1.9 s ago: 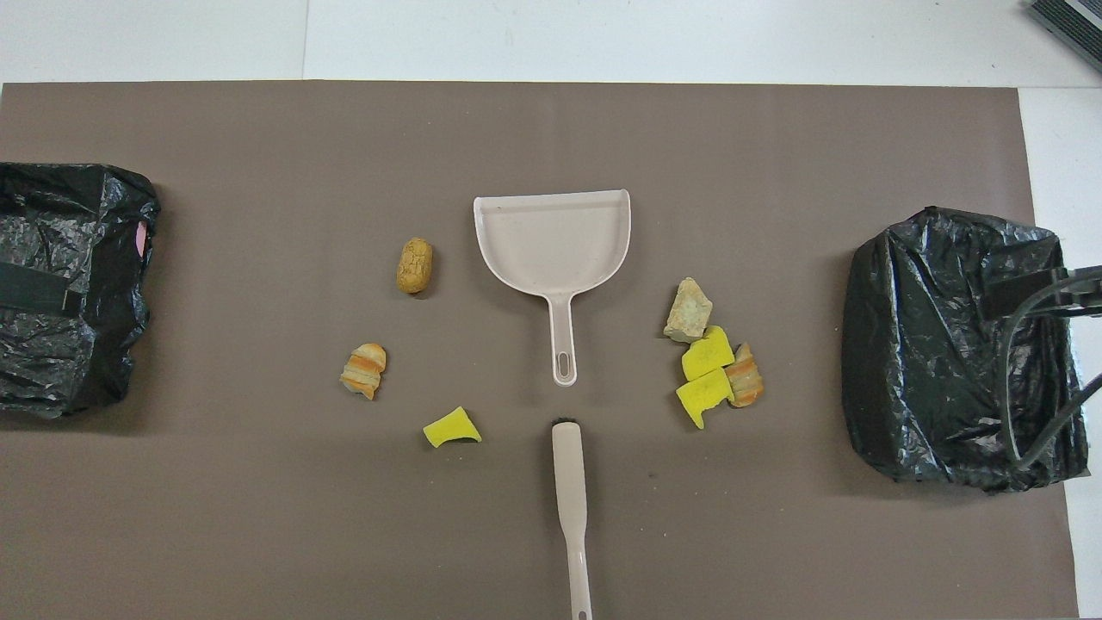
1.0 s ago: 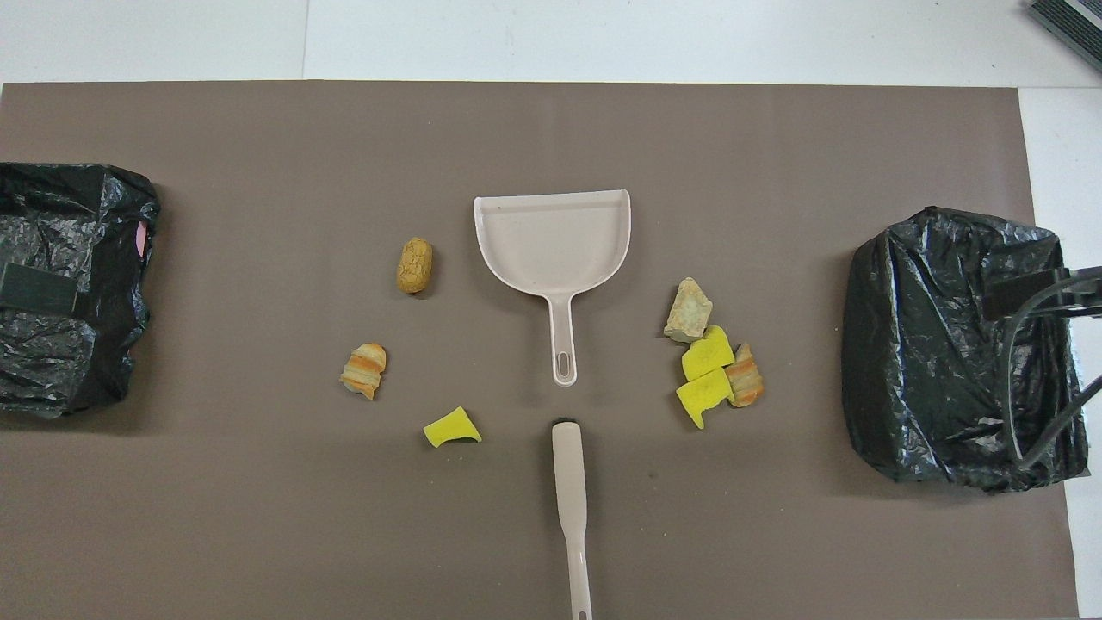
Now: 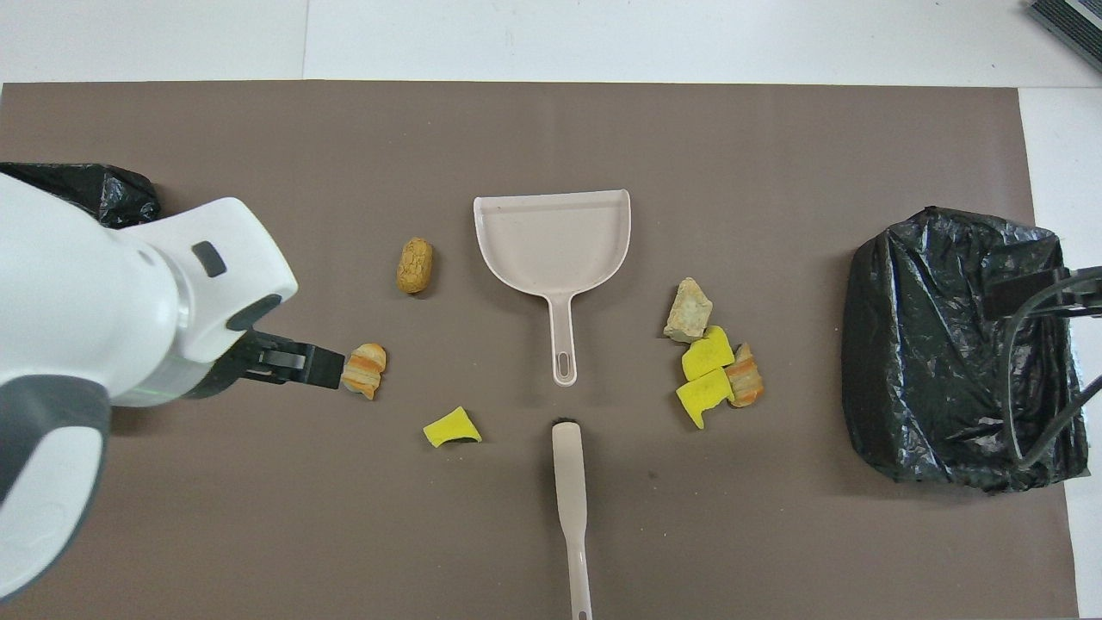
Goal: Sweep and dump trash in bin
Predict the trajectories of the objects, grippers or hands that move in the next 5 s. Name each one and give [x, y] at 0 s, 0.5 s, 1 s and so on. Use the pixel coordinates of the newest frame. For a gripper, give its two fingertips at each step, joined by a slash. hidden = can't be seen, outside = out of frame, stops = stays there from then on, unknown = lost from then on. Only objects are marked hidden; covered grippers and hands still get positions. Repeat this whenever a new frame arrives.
beige hand brush: [572, 513] [572, 513] [572, 513] [572, 513] [572, 513] [572, 513] [573, 516] [528, 497] [433, 438] [335, 379] [302, 307]
robot's left gripper: [318, 368]/[218, 352] [469, 414]/[383, 401] [554, 470]/[476, 462] [593, 530]/[524, 523] [610, 567]/[544, 561] [601, 569]/[548, 564] [582, 567]/[563, 565] [541, 552]/[522, 551] [443, 490]/[423, 488] [329, 412]/[310, 408] [285, 356]/[267, 348]
robot's right gripper: [1092, 303]/[992, 307] [1087, 313]/[988, 316] [1062, 338]/[968, 341] [1027, 295]/[937, 300] [874, 262]/[796, 262] [765, 277]/[690, 275] [666, 277]/[594, 273] [626, 289]/[558, 288] [594, 309]/[529, 311] [592, 324]/[530, 328] [592, 339]/[529, 345]

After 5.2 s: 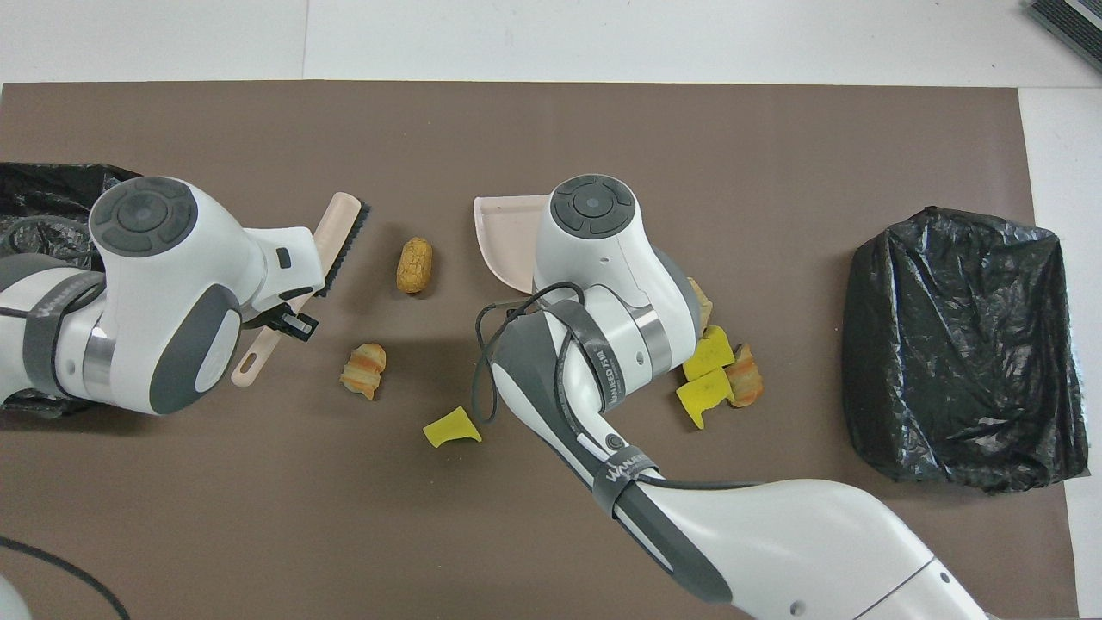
beige dustpan: [554, 255] [554, 255] [552, 251] [564, 241] [614, 240] [625, 282] [617, 340] [608, 386] [596, 398] [588, 405] [584, 407]
beige hand brush: [305, 281] [316, 238] [335, 224] [353, 241] [357, 280] [356, 320] [341, 350] [318, 376] [319, 402] [364, 416] [412, 428]
brown toy potato: [415, 265] [415, 265] [415, 265] [415, 273] [416, 298] [418, 330] [418, 342] [415, 341] [417, 341] [435, 338] [465, 334]
striped croissant piece: [363, 370] [363, 370] [363, 370] [363, 370] [363, 370] [363, 370] [363, 370] [363, 370] [369, 370] [408, 374] [451, 386]
robot's left gripper: [289, 324]/[273, 315] [288, 261]/[275, 249] [306, 250]/[293, 237] [322, 257]/[313, 242] [325, 299]/[318, 283] [319, 348]/[312, 332] [307, 376]/[295, 362] [296, 421]/[277, 414] [313, 443]/[294, 439] [368, 460]/[349, 457] [410, 465]/[391, 461]
robot's right gripper: [591, 338]/[529, 345] [575, 338]/[552, 340] [578, 336]/[557, 337] [618, 314]/[597, 322] [709, 304]/[691, 320] [740, 304]/[730, 326] [736, 341]/[733, 364] [719, 385]/[718, 408] [710, 394]/[709, 417] [698, 401]/[697, 424] [696, 403]/[695, 425]

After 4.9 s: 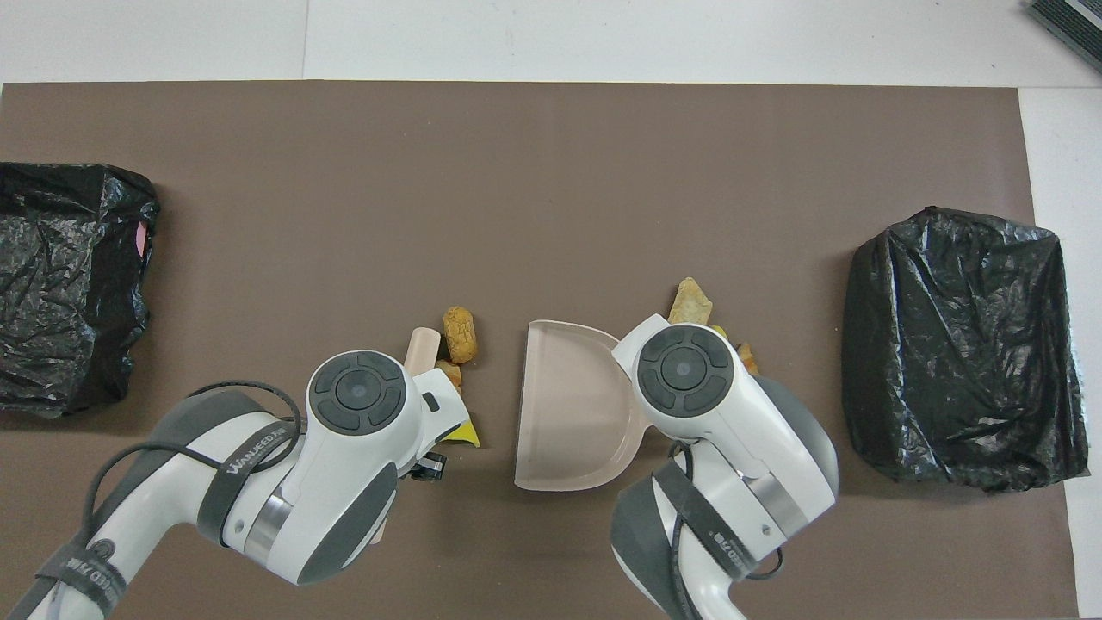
beige dustpan: [585, 406] [582, 408] [579, 410] [579, 410] [579, 410] [580, 410] [580, 410] [580, 410] [580, 410] [581, 409] [606, 384]
beige hand brush: [403, 425] [436, 435] [491, 459] [528, 450] [494, 406] [412, 362] [416, 408] [483, 458] [493, 462] [476, 472] [465, 509]
brown toy potato: [460, 334] [476, 334] [485, 336] [486, 336] [486, 336] [486, 336] [491, 338] [575, 365] [570, 363] [568, 361] [594, 333]
striped croissant piece: [443, 384] [471, 390] [492, 396] [506, 394] hidden [482, 393] [486, 395] [549, 432] [561, 443] [566, 447] [588, 422]
yellow sponge scrap: [453, 429] [482, 434] hidden [562, 441] [575, 434] [575, 434] [576, 434] [595, 436] [603, 419] [607, 411] [632, 386]
robot's left gripper: [401, 468]/[382, 463] [435, 477]/[417, 474] [492, 503]/[474, 499] [527, 498]/[508, 493] [494, 451]/[475, 447] [406, 406]/[388, 401] [409, 449]/[392, 443] [488, 509]/[471, 503] [513, 508]/[495, 503] [478, 509]/[459, 508] [470, 555]/[450, 557]

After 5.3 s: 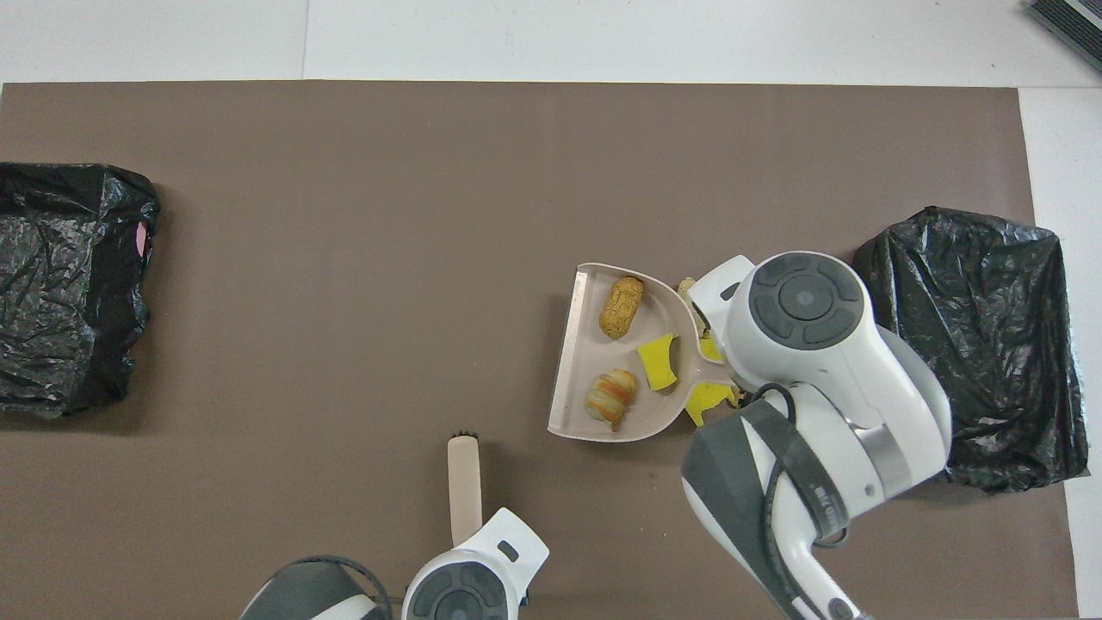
beige dustpan: [630, 358] [714, 319] [833, 304] [995, 336] [1068, 325] [1089, 314] [1083, 306] [1080, 301] [1076, 299] [1070, 300] [1059, 304]
beige hand brush: [468, 541] [502, 571] [512, 578] [517, 571] stops
brown toy potato: [622, 305] [701, 265] [818, 247] [974, 280] [1039, 270] [1047, 265] [1032, 258] [1027, 252] [1013, 258] [978, 268] [964, 272]
striped croissant piece: [611, 398] [685, 362] [801, 350] [962, 382] [1036, 369] [1055, 358] [1032, 349] [988, 341] [956, 339] stops
yellow sponge scrap: [658, 362] [739, 326] [857, 312] [1019, 342] [1086, 326] [1090, 311] [1070, 298] [1064, 290] [1054, 289] [1015, 303] [990, 316]
robot's left gripper: [478, 586]/[458, 588] outside outside outside [558, 578]/[490, 579] [502, 449]/[427, 446] [375, 360]/[289, 352] [220, 312]/[123, 310] [180, 315]/[79, 307] [167, 315]/[66, 303] [158, 315]/[58, 304]
robot's right gripper: [747, 365]/[744, 389] [844, 330]/[840, 355] [977, 313]/[974, 339] outside outside outside outside outside outside outside outside

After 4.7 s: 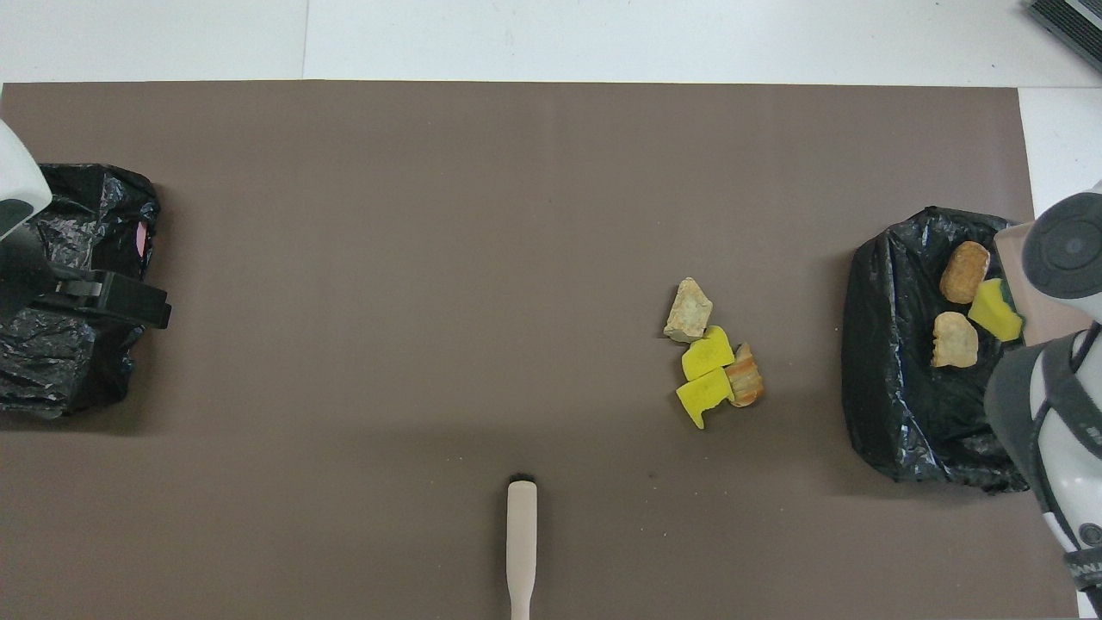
beige dustpan: [1068, 301] [1054, 305] hidden [930, 296] [872, 267] [779, 247] [704, 246] [626, 261] [560, 279] [512, 283] [504, 285]
robot's left gripper: [158, 315]/[57, 304] [157, 315]/[56, 304] [145, 314]/[45, 303] [144, 314]/[44, 303] [138, 314]/[35, 302] [128, 312]/[26, 302] [118, 312]/[15, 303] stops
robot's right gripper: outside outside outside outside [1024, 298]/[1008, 326] [894, 308]/[871, 327] [780, 334]/[754, 341] [649, 355]/[624, 356] [553, 367]/[530, 369] [526, 368]/[504, 369] [517, 371]/[495, 372]

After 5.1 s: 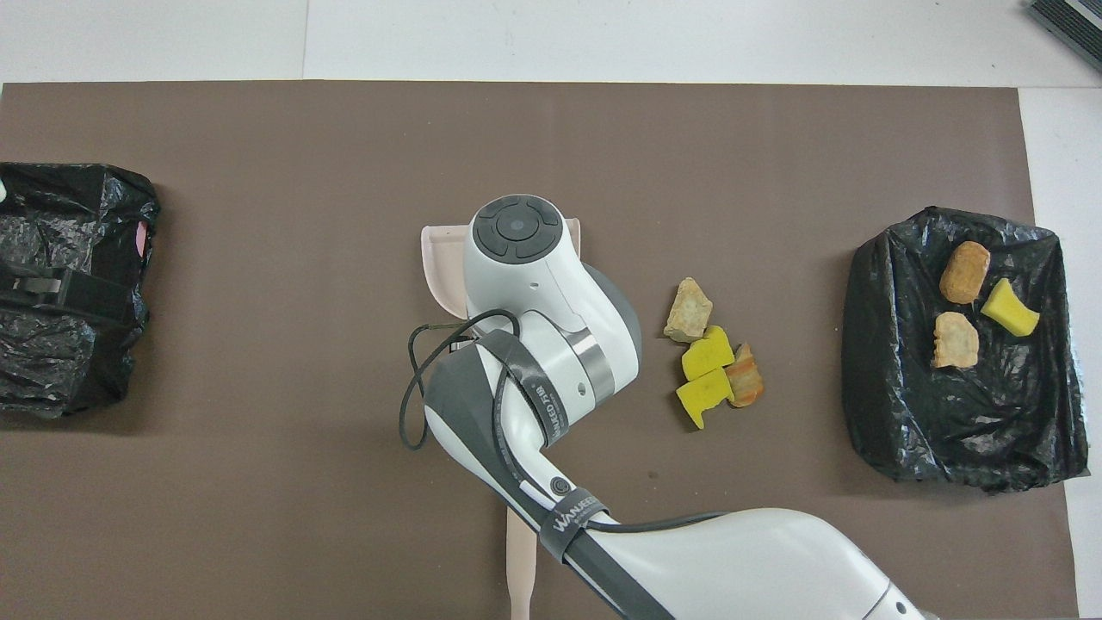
robot's left gripper: [119, 313]/[16, 303] [134, 302]/[31, 291] [223, 293]/[130, 273] [343, 295]/[259, 279] [456, 316]/[383, 309] [517, 346]/[451, 343] [535, 357]/[471, 355] [530, 355]/[482, 354] [515, 356]/[493, 355] [497, 357]/[476, 352] [473, 360]/[455, 347]
robot's right gripper: [518, 370]/[495, 371] [544, 357]/[477, 358] [591, 319]/[521, 314] [614, 407]/[539, 403] [587, 531]/[515, 525] [562, 601]/[494, 591] outside outside outside outside [552, 616]/[532, 611]

